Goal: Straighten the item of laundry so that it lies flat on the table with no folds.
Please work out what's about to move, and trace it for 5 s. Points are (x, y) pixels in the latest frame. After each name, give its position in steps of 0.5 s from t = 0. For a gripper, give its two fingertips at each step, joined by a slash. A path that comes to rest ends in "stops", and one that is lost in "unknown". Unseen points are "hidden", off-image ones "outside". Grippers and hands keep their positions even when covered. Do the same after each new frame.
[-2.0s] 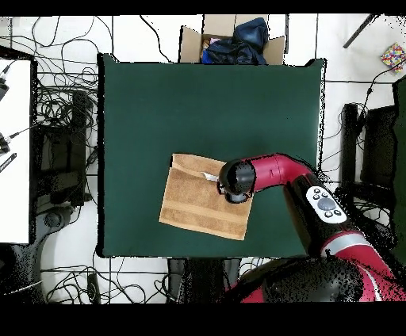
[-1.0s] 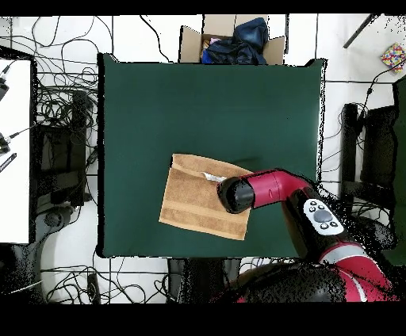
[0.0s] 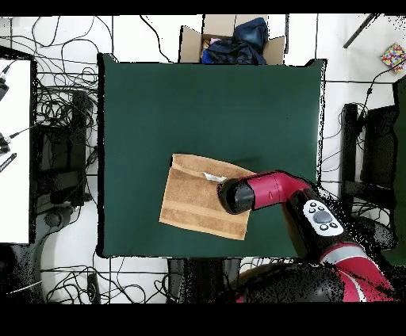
tan towel: (209, 196) (209, 196) (209, 196) (209, 196) (209, 196) (209, 196) (209, 193) (208, 184) (207, 173) (207, 167) (207, 165)
gripper: (224, 188)/(234, 186) (224, 187)/(234, 186) (224, 187)/(235, 185) (224, 187)/(234, 185) (224, 187)/(234, 185) (224, 187)/(234, 185) (224, 185)/(234, 183) (220, 170)/(230, 168) (216, 151)/(226, 150) (213, 143)/(224, 142) (213, 141)/(223, 140)

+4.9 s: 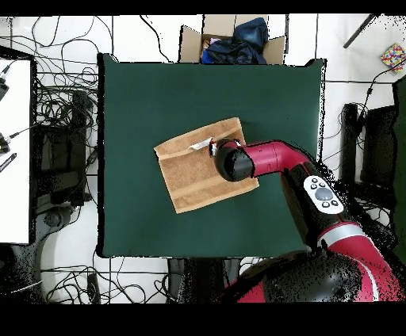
tan towel: (207, 165) (206, 164) (206, 164) (205, 163) (204, 163) (203, 162) (201, 160) (198, 153) stops
gripper: (213, 142)/(223, 140) (211, 139)/(222, 137) (211, 139)/(222, 137) (210, 139)/(220, 137) (206, 138)/(217, 136) (200, 137)/(210, 136) (188, 133)/(199, 132) (170, 133)/(180, 132) (140, 137)/(151, 135) (164, 134)/(175, 132) (204, 125)/(215, 124)

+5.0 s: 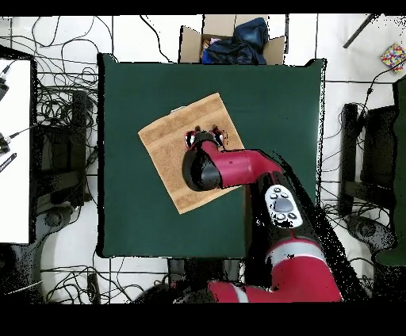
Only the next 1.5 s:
gripper: (200, 126)/(211, 125) (236, 130)/(248, 130) (241, 146)/(253, 147) (238, 153)/(249, 153)

